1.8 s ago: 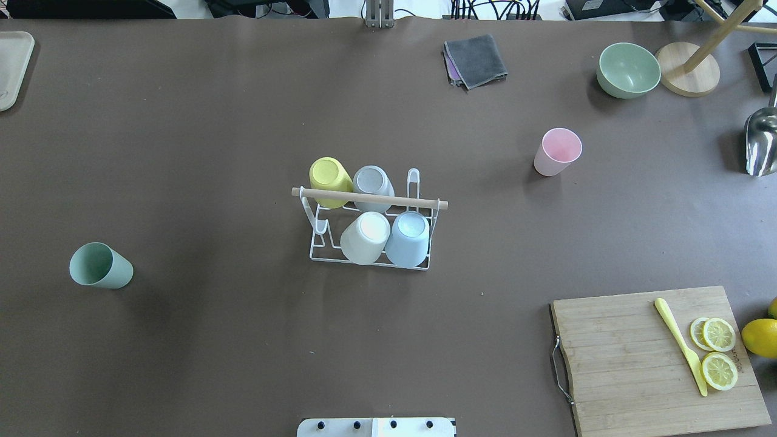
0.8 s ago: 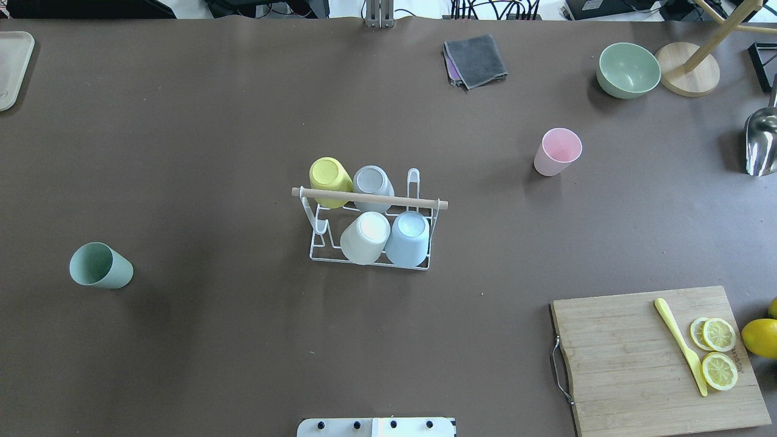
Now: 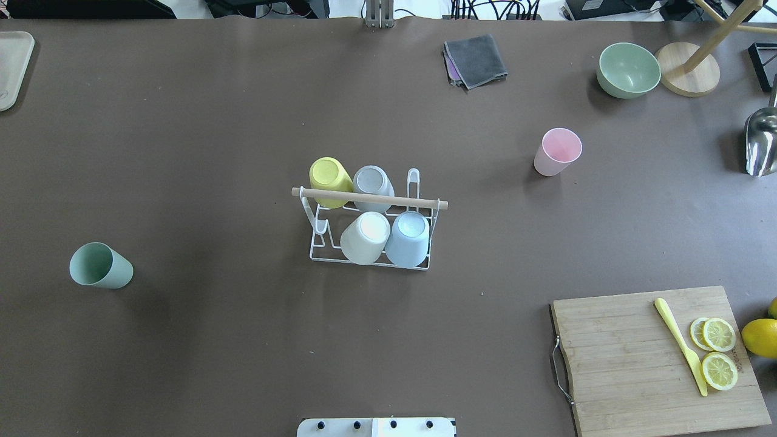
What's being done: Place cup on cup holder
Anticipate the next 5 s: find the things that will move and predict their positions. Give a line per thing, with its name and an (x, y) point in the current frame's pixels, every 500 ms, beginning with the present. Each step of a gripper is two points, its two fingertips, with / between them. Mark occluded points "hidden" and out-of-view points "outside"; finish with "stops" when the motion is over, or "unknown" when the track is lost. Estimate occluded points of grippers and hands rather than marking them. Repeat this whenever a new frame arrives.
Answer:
robot's left gripper: outside outside outside outside (8, 156)/(58, 162) (41, 191)/(86, 202) (63, 197)/(106, 209) (78, 217)/(121, 230) (83, 234)/(126, 247) (86, 244)/(128, 258) (89, 249)/(131, 263)
robot's right gripper: outside outside outside outside outside outside outside (695, 96)/(744, 93) (626, 52)/(672, 51) (579, 47)/(624, 46) (538, 65)/(581, 61)

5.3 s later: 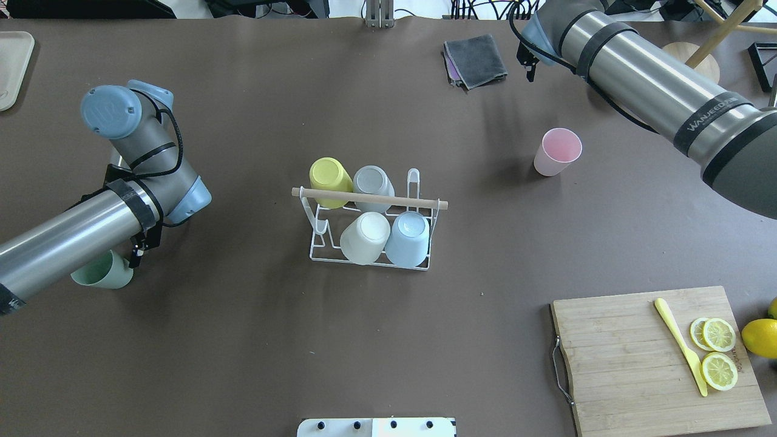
green cup: (101, 265) (101, 265) (101, 265) (101, 265) (101, 265) (101, 265) (102, 267) (103, 265) (112, 233) (121, 200) (124, 172)
pink cup: (557, 152) (557, 152) (557, 152) (557, 152) (557, 152) (557, 152) (557, 152) (557, 152) (558, 150) (558, 149) (553, 107)
robot's left gripper: (89, 251)/(131, 266) (87, 256)/(130, 271) (85, 257)/(129, 272) (85, 259)/(128, 275) (82, 261)/(125, 277) (82, 261)/(124, 277) (84, 266)/(119, 280) (85, 266)/(116, 278) (84, 237)/(115, 247) (108, 198)/(136, 208) (108, 166)/(133, 181)
robot's right gripper: (532, 82)/(572, 75) (535, 94)/(574, 86) (531, 108)/(570, 103) (527, 122)/(566, 119) (524, 137)/(563, 135) (526, 150)/(564, 148) (532, 159)/(571, 156) (530, 168)/(569, 164) (533, 169)/(570, 165) (538, 166)/(567, 164) (530, 133)/(562, 131)

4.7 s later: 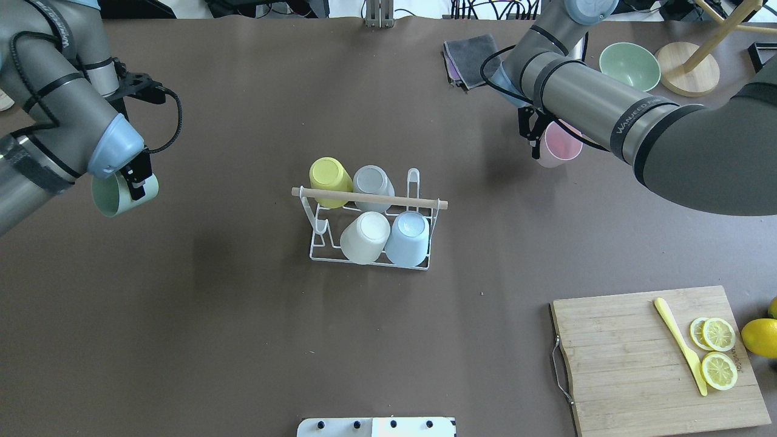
green cup: (124, 189) (124, 164) (137, 146) (141, 118) (157, 109) (190, 128) (230, 174) (258, 214) (278, 228) (300, 226) (302, 217)
pink cup: (559, 143) (551, 90) (572, 34) (591, 30) (562, 55) (531, 65) (508, 78) (486, 92) (479, 96) (476, 95) (461, 98)
robot's left gripper: (110, 188)/(137, 199) (111, 156)/(135, 173) (125, 137)/(145, 160) (135, 107)/(155, 136) (156, 90)/(181, 122) (190, 114)/(218, 144) (240, 161)/(271, 187) (248, 206)/(281, 228) (263, 217)/(297, 240) (292, 216)/(326, 238) (290, 204)/(324, 226)
robot's right gripper: (537, 161)/(568, 159) (526, 110)/(558, 109) (542, 53)/(574, 51) (555, 46)/(586, 40) (530, 71)/(561, 60) (491, 72)/(520, 52) (482, 98)/(507, 76) (458, 104)/(484, 81) (452, 107)/(478, 84) (450, 102)/(477, 81) (436, 100)/(463, 80)

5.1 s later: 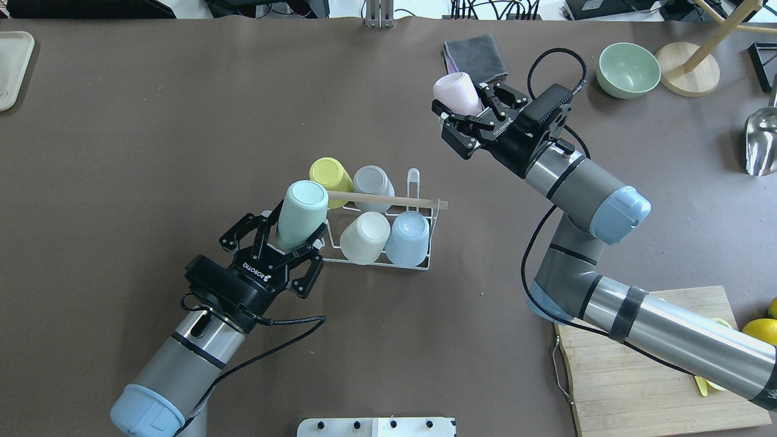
green cup: (301, 216) (308, 212) (312, 210) (315, 211) (318, 211) (321, 213) (320, 232) stops
pink cup: (459, 98) (435, 132) (419, 141) (417, 144) (415, 147) (415, 154) (415, 162) (414, 183) stops
robot's left gripper: (290, 203)/(324, 225) (294, 199)/(329, 220) (300, 198)/(334, 218) (301, 198)/(335, 218) (306, 199)/(340, 218) (308, 200)/(342, 219) (298, 201)/(345, 227) (297, 196)/(345, 223) (280, 143)/(334, 173) (270, 84)/(326, 118) (266, 65)/(318, 96)
robot's right gripper: (433, 103)/(460, 83) (408, 138)/(434, 117) (393, 144)/(418, 123) (391, 145)/(416, 124) (391, 151)/(414, 130) (391, 159)/(414, 137) (392, 163)/(414, 140) (390, 169)/(416, 143) (393, 166)/(423, 136) (409, 124)/(441, 96) (423, 84)/(460, 58)

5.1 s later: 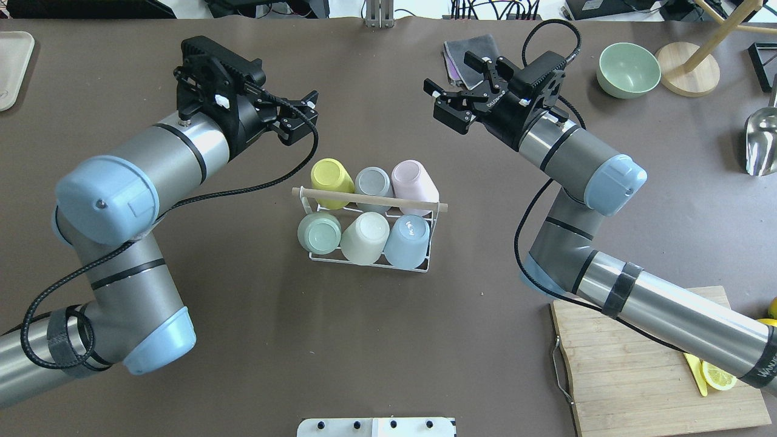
robot's left gripper: (262, 65)/(313, 95) (196, 79)/(242, 99) (61, 118)/(112, 121) outside outside outside outside outside outside stops
robot's right gripper: (425, 83)/(463, 58) (458, 94)/(499, 72) (503, 116)/(551, 95) (569, 127)/(621, 117) (665, 124)/(723, 128) (752, 164)/outside outside outside outside outside outside

